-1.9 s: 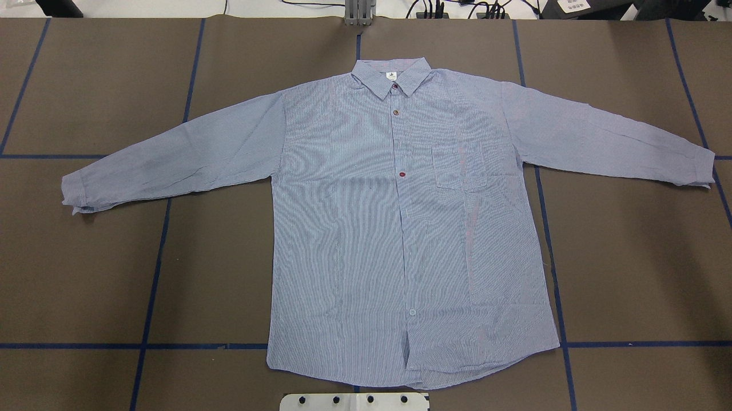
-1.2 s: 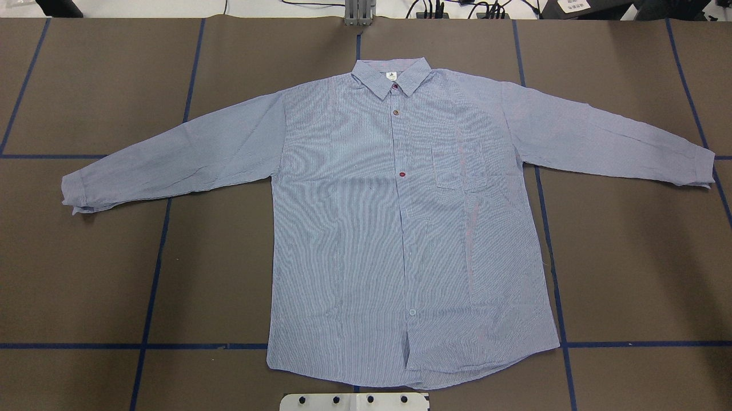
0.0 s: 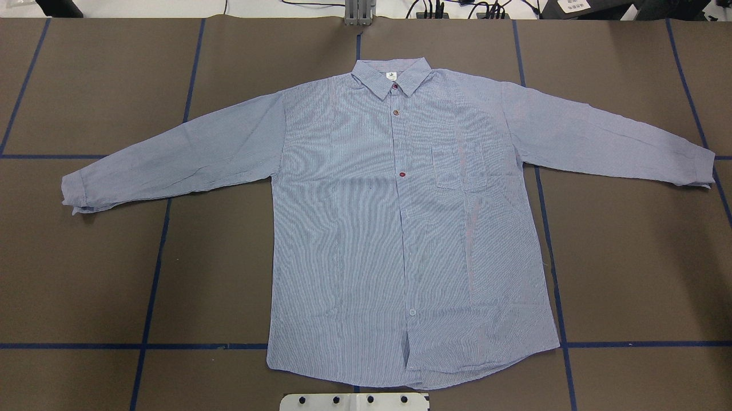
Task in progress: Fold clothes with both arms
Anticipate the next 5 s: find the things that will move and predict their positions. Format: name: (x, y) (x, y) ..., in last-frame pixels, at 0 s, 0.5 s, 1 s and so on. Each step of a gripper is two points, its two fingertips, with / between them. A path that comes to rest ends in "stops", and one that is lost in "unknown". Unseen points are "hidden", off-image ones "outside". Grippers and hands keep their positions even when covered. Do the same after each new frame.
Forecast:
blue striped shirt: (397, 210) (397, 210) (397, 210) (397, 210) (397, 210) (397, 210) (397, 210) (396, 210) (394, 210) (386, 211) (377, 215)
robot's right gripper: outside (728, 178)/outside (710, 183)/outside (704, 184)/(725, 163) (705, 188)/(723, 169) (703, 190)/(720, 173) (701, 186)/(714, 172) (705, 179)/(705, 179) (686, 156)/(686, 156) (590, 122)/(590, 122) (464, 105)/(464, 105)

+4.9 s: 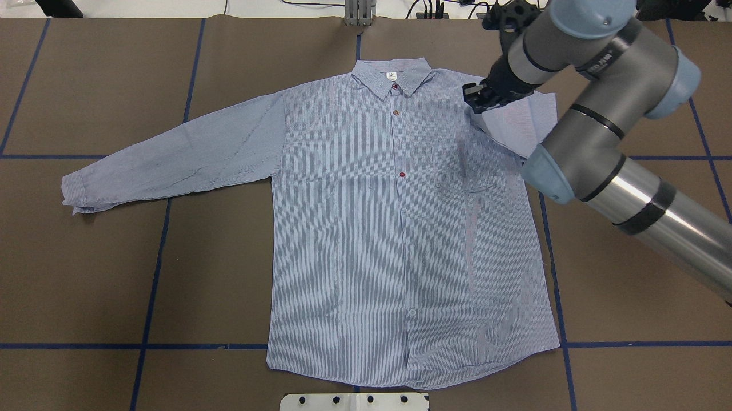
robot's right gripper: (475, 109)/(475, 109) (391, 103)/(391, 103) (330, 127)/(334, 127) (294, 127)/(326, 122) (309, 109)/(350, 107) (333, 108)/(372, 115) (347, 118)/(381, 134) (345, 122)/(373, 139) (332, 114)/(351, 125) (290, 114)/(316, 127) (268, 108)/(308, 124)

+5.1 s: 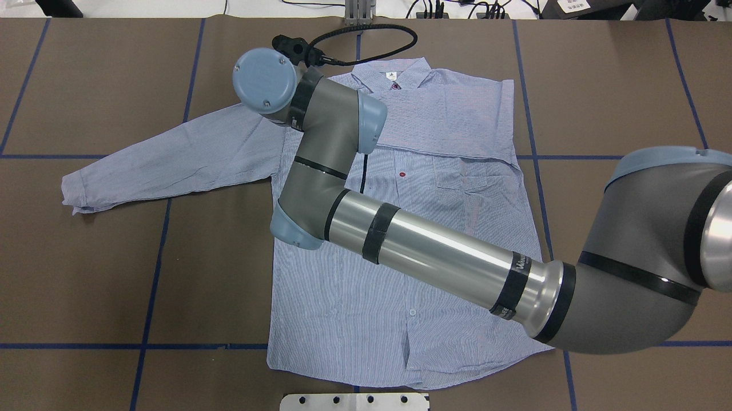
blue striped shirt: (372, 218) (372, 218) (372, 218) (372, 218) (372, 218) (372, 218) (372, 218) (372, 218) (374, 218) (380, 220) (387, 221)
robot's left gripper: outside outside outside (7, 155)/(42, 157) (36, 177)/(70, 175) (55, 198)/(85, 194) (63, 205)/(87, 201) (73, 205)/(81, 204) (85, 203)/(85, 203) (120, 180)/(121, 180) (205, 131)/(206, 131)
robot's right gripper: (271, 106)/(312, 121) (338, 94)/(382, 101) (473, 96)/(521, 91) (632, 116)/(676, 104) (696, 137)/outside (698, 138)/outside stops

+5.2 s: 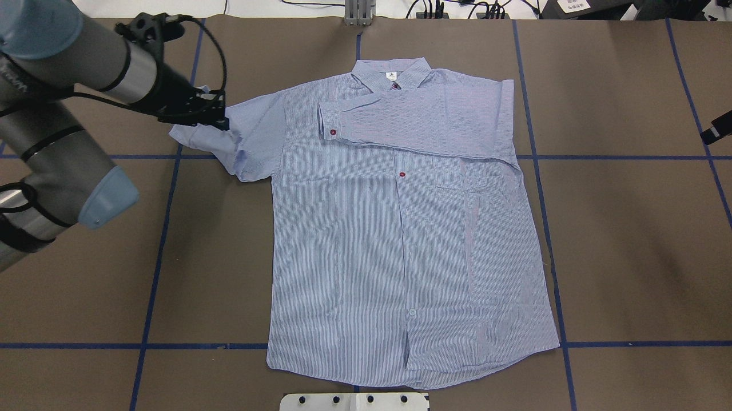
blue striped shirt: (391, 221) (394, 221) (402, 226) stops
robot's left gripper: (243, 122)/(243, 122) (310, 94)/(310, 94) (353, 71)/(354, 71) (366, 65)/(367, 65) (386, 72)/(387, 71) (407, 94)/(409, 93) (448, 127)/(460, 122) (435, 138)/(470, 125) (405, 128)/(451, 118) (317, 119)/(366, 122) (242, 107)/(291, 119)
robot's right gripper: (703, 139)/outside (703, 140)/outside (703, 139)/outside (703, 139)/outside (703, 139)/outside (703, 139)/outside (703, 139)/outside (697, 140)/outside (619, 114)/(660, 108) (509, 102)/(545, 102) (436, 104)/(470, 105)

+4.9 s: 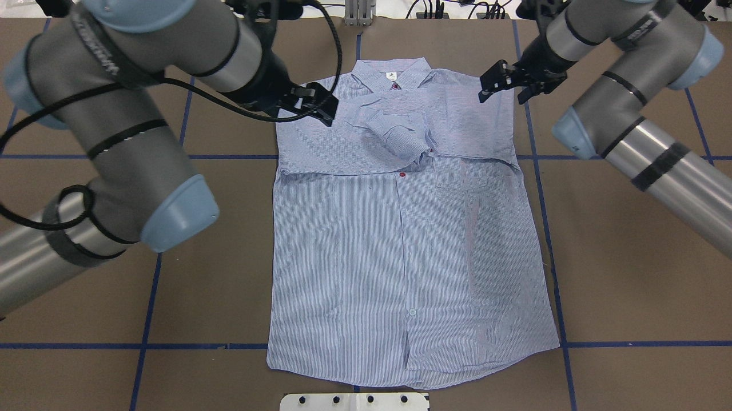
robot's left gripper: (246, 107)/(294, 119) (234, 104)/(283, 117) (232, 106)/(281, 117) (232, 107)/(281, 118) (233, 108)/(282, 119) (233, 108)/(282, 119) (234, 110)/(282, 121) (234, 112)/(283, 123) (230, 117)/(278, 128) (217, 130)/(264, 140) (231, 186)/(278, 192)
robot's right gripper: (441, 103)/(476, 104) (411, 116)/(436, 115) (410, 127)/(429, 126) (413, 133)/(427, 132) (423, 134)/(423, 134) (425, 123)/(425, 123) (442, 111)/(442, 111) (477, 118)/(477, 118) (491, 124)/(492, 124) (477, 129)/(500, 133) (517, 185)/(561, 195)

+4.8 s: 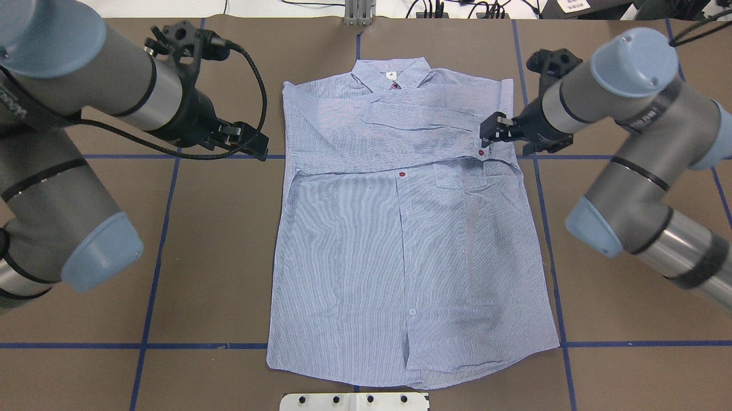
robot's left gripper: (222, 159)/(270, 168) (243, 231)/(291, 235) (246, 285)/(292, 287) (250, 330)/(293, 330) (260, 343)/(289, 343) (264, 353)/(287, 353) stops
robot's right gripper: (494, 159)/(535, 168) (533, 225)/(579, 235) (538, 272)/(582, 282) (538, 286)/(582, 295) stops

